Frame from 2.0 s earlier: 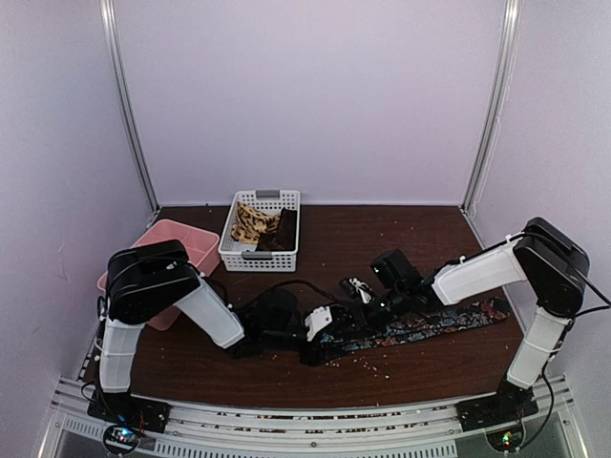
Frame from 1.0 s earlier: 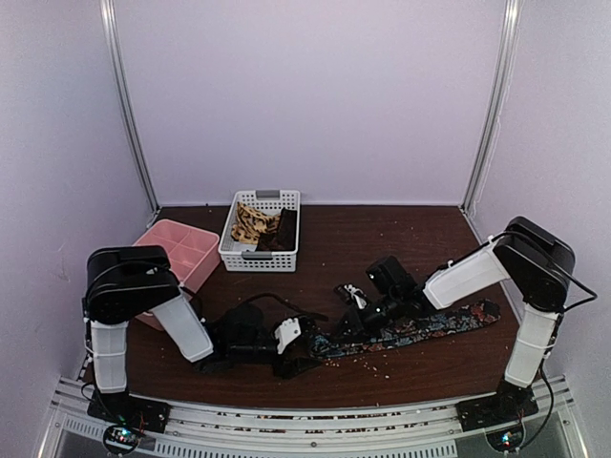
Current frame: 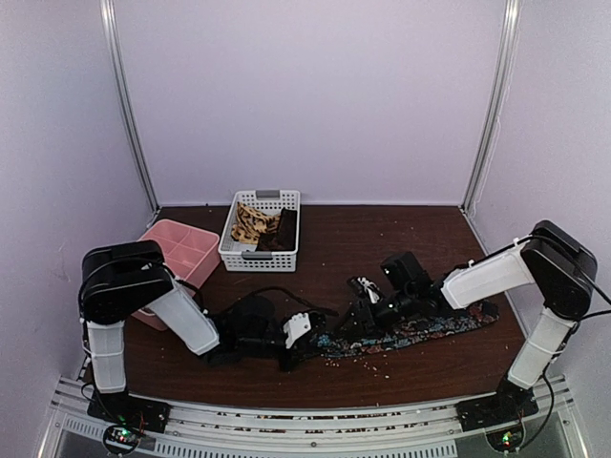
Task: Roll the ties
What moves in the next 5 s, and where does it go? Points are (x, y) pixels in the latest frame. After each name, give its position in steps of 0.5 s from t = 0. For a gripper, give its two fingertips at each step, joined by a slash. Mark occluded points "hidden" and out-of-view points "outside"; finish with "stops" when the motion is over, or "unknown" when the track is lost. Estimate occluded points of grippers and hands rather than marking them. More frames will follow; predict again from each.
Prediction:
robot's left gripper: (323, 344)/(325, 352) (323, 345)/(324, 353) (315, 339)/(319, 363) (327, 331)/(336, 360) (335, 341)/(338, 353) (332, 344)/(335, 356) (323, 335)/(330, 366) (336, 337)/(343, 358) (337, 340)/(342, 357) (336, 339)/(342, 358) (319, 336)/(328, 365)
robot's right gripper: (334, 332)/(345, 336) (322, 336)/(331, 338) (331, 341)/(331, 341) (339, 342)/(339, 342) (340, 338)/(347, 340) (331, 335)/(338, 337) (349, 346)/(349, 346) (355, 345)/(355, 345) (342, 333)/(351, 336) (334, 343)/(335, 343) (344, 348)/(344, 348)

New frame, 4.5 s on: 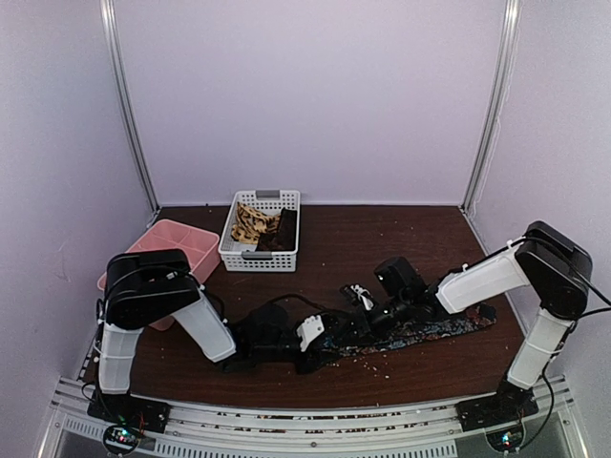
robot's left gripper: (335, 339)/(341, 358) (319, 336)/(328, 364) (337, 338)/(342, 353) (327, 345)/(330, 357) (322, 342)/(327, 362) (331, 334)/(340, 364) (339, 341)/(343, 353) (332, 347)/(334, 359) (331, 344)/(334, 360) (319, 336)/(328, 364) (344, 331)/(354, 358)
robot's right gripper: (335, 343)/(335, 343) (344, 348)/(344, 348) (344, 347)/(345, 347) (334, 328)/(344, 332) (329, 342)/(329, 342) (343, 344)/(343, 344) (344, 344)/(349, 345) (336, 334)/(347, 337) (334, 344)/(334, 344) (356, 347)/(356, 347) (357, 347)/(357, 347)

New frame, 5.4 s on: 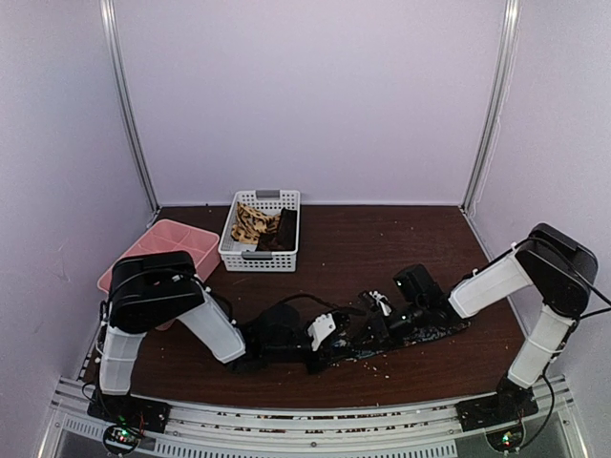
dark floral tie: (399, 337) (391, 340) (387, 341) (388, 342) (391, 342) stops
robot's left gripper: (347, 342)/(351, 353) (333, 347)/(336, 360) (332, 346)/(335, 362) (310, 325)/(323, 360) (304, 299)/(323, 332) (344, 323)/(356, 354) (347, 341)/(353, 357) (343, 348)/(346, 360) (342, 347)/(346, 363) (335, 341)/(344, 376) (355, 341)/(365, 365)
robot's right gripper: (352, 345)/(355, 346) (332, 337)/(340, 342) (328, 344)/(328, 344) (344, 343)/(344, 344) (351, 345)/(351, 345) (354, 347)/(354, 347) (354, 347)/(354, 347) (344, 340)/(353, 344) (343, 346)/(344, 346) (359, 346)/(360, 346) (358, 346)/(359, 346)

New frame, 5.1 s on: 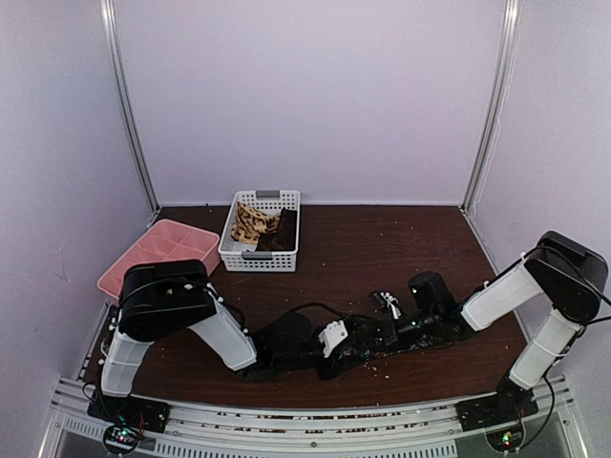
dark floral tie: (394, 343) (391, 344) (388, 345) (388, 345) (387, 346) (385, 347) (379, 347) (373, 346) (366, 348) stops
robot's left gripper: (356, 342)/(363, 361) (348, 350)/(352, 361) (347, 352)/(349, 362) (346, 351)/(349, 362) (346, 352)/(349, 362) (334, 347)/(340, 373) (349, 341)/(358, 369) (355, 345)/(360, 357) (346, 348)/(349, 361) (346, 350)/(349, 362) (333, 341)/(341, 371)
robot's right gripper: (358, 346)/(359, 346) (354, 337)/(363, 342) (340, 344)/(348, 347) (346, 348)/(357, 351) (346, 350)/(346, 350) (356, 354)/(356, 354) (359, 355)/(359, 355) (356, 352)/(359, 354) (354, 344)/(365, 348) (345, 346)/(347, 347) (353, 347)/(354, 347)

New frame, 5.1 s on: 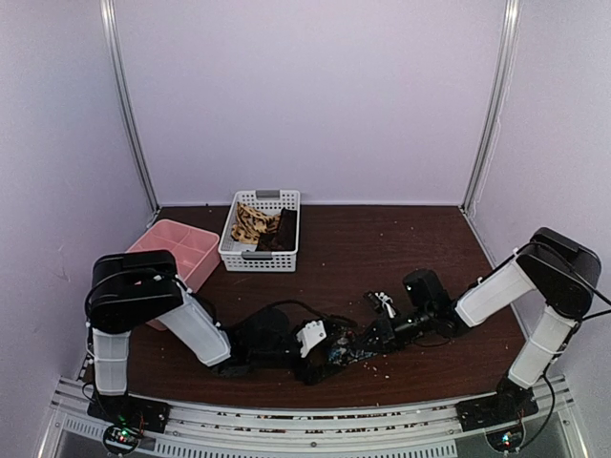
robot's left gripper: (334, 337)/(344, 369) (349, 340)/(355, 356) (343, 346)/(347, 359) (336, 340)/(339, 353) (339, 345)/(343, 357) (342, 345)/(345, 357) (342, 345)/(345, 357) (337, 343)/(343, 364) (330, 334)/(341, 361) (342, 336)/(351, 354) (348, 339)/(354, 351)
robot's right gripper: (355, 347)/(355, 347) (354, 347)/(355, 348) (353, 330)/(357, 332) (359, 344)/(362, 345) (361, 344)/(367, 346) (346, 335)/(355, 338) (340, 344)/(347, 347) (346, 344)/(346, 344) (350, 346)/(350, 346) (354, 347)/(354, 347) (362, 342)/(368, 343)

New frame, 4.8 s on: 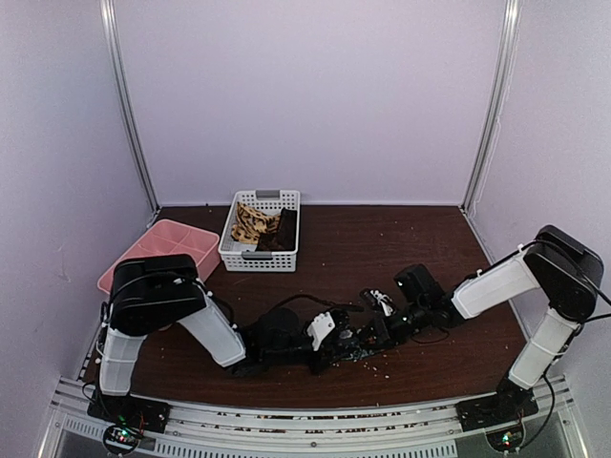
dark floral tie: (361, 343) (363, 344) (364, 343) (363, 341) (364, 339) (362, 340) (354, 347) (351, 346) (355, 346) (355, 346) (347, 347)
robot's left gripper: (348, 339)/(353, 350) (350, 339)/(355, 351) (350, 340)/(355, 352) (336, 333)/(345, 361) (350, 326)/(358, 352) (351, 338)/(355, 349) (345, 343)/(347, 355) (340, 339)/(344, 350) (344, 339)/(348, 351) (345, 340)/(348, 352) (338, 342)/(341, 354)
robot's right gripper: (355, 346)/(356, 346) (361, 332)/(372, 336) (359, 342)/(360, 342) (361, 339)/(362, 340) (362, 340)/(363, 340) (364, 333)/(366, 335) (366, 339)/(368, 340) (365, 343)/(368, 343) (364, 328)/(373, 331) (348, 338)/(357, 342) (348, 340)/(358, 347)

